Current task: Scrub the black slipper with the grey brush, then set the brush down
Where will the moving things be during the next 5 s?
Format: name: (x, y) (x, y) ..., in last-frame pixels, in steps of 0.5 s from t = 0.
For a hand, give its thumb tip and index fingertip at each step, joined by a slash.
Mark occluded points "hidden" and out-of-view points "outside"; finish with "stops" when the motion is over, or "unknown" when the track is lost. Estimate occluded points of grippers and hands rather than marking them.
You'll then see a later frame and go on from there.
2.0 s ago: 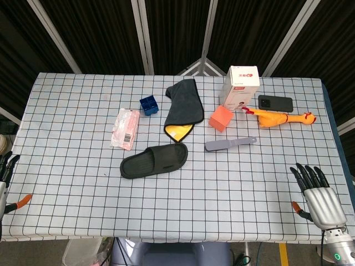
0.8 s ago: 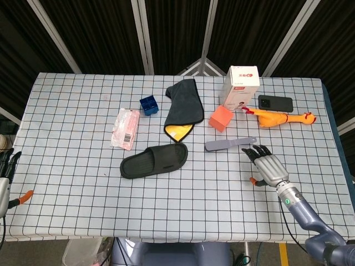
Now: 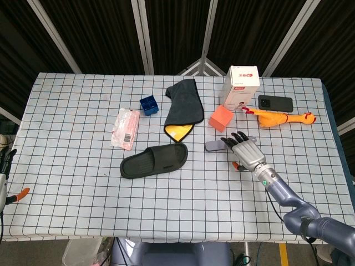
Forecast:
grey brush: (229, 144) (229, 144) (229, 145) (229, 146) (230, 149) (227, 150) (218, 151) (208, 149) (206, 147) (204, 147) (200, 146)
left robot hand: (29, 188)/(16, 150) (27, 187)/(13, 148) (25, 186)/(11, 148) (25, 187)/(11, 148) (25, 187)/(11, 148) (33, 183)/(24, 148) (47, 169)/(48, 141) (75, 159)/(83, 135) (104, 162)/(116, 139) (122, 176)/(138, 155) (128, 183)/(144, 164)
right robot hand: (233, 162)/(221, 139) (224, 158)/(211, 135) (222, 157)/(213, 141) (221, 156)/(214, 143) (219, 156)/(214, 144) (217, 157)/(211, 146) (208, 159)/(201, 148) (197, 158)/(190, 147) (195, 156)/(188, 145) (192, 155)/(185, 144) (188, 155)/(181, 144)

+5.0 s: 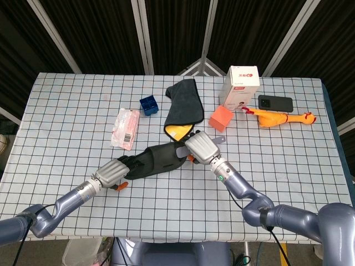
grey brush: (200, 146) (185, 153) (180, 153) (188, 152) (179, 156) (180, 156) (190, 154) (195, 150) (230, 147) (259, 162) (265, 181)
left robot hand: (128, 183)/(144, 164) (128, 182)/(144, 163) (126, 181)/(143, 163) (124, 181)/(140, 163) (125, 181)/(141, 163) (125, 181)/(141, 163) (123, 180)/(139, 163) (122, 178)/(138, 157) (105, 176)/(119, 149) (71, 180)/(75, 144) (49, 185)/(43, 146)
right robot hand: (188, 155)/(181, 144) (174, 163)/(167, 151) (169, 163)/(161, 151) (177, 162)/(169, 150) (168, 167)/(162, 154) (169, 167)/(162, 154) (179, 164)/(172, 151) (183, 161)/(175, 148) (216, 155)/(209, 142) (244, 167)/(239, 154) (250, 186)/(245, 171)

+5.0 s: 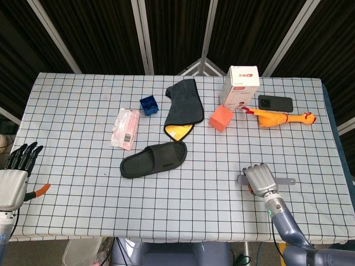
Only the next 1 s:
grey brush: (265, 181) (258, 178) (258, 175)
right robot hand: (250, 186)/(245, 171) (245, 185)/(237, 165) (246, 183)/(235, 160)

